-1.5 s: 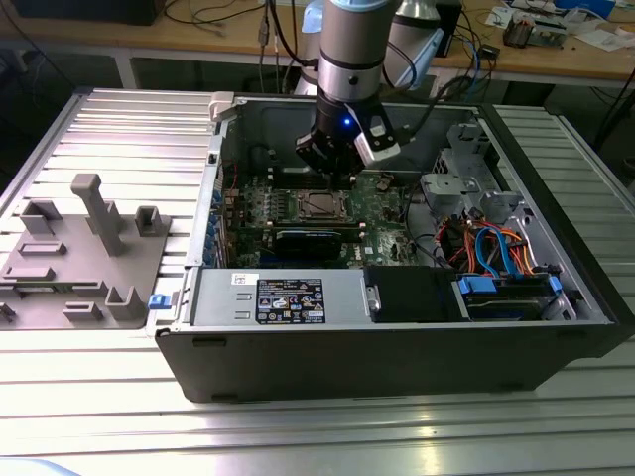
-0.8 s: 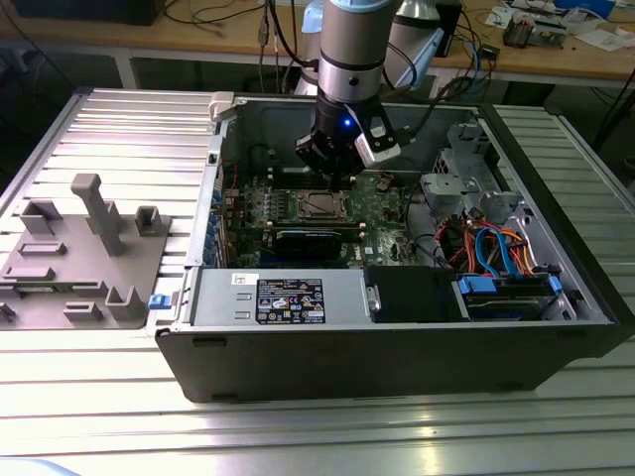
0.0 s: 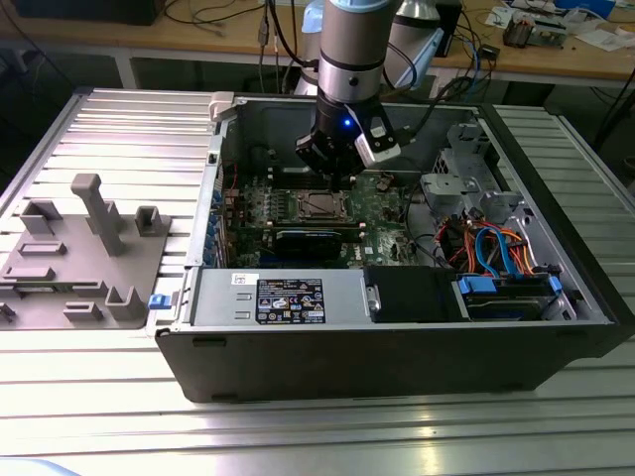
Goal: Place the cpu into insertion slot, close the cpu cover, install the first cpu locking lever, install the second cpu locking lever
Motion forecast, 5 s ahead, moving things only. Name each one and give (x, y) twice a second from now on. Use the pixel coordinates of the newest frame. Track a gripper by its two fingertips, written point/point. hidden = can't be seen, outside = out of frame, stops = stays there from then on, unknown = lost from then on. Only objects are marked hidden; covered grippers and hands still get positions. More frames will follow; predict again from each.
metal cpu locking lever: (316, 206) (317, 206) (317, 206) (317, 206) (317, 206) (317, 206) (314, 207) (306, 208) (300, 208) stops
gripper: (335, 193)/(334, 192) (335, 193)/(335, 193) (335, 196)/(334, 196) (335, 201)/(334, 201) (333, 205)/(333, 205) (327, 207)/(327, 207) (323, 211)/(323, 211) (302, 221)/(301, 221) (297, 225)/(297, 225) stops

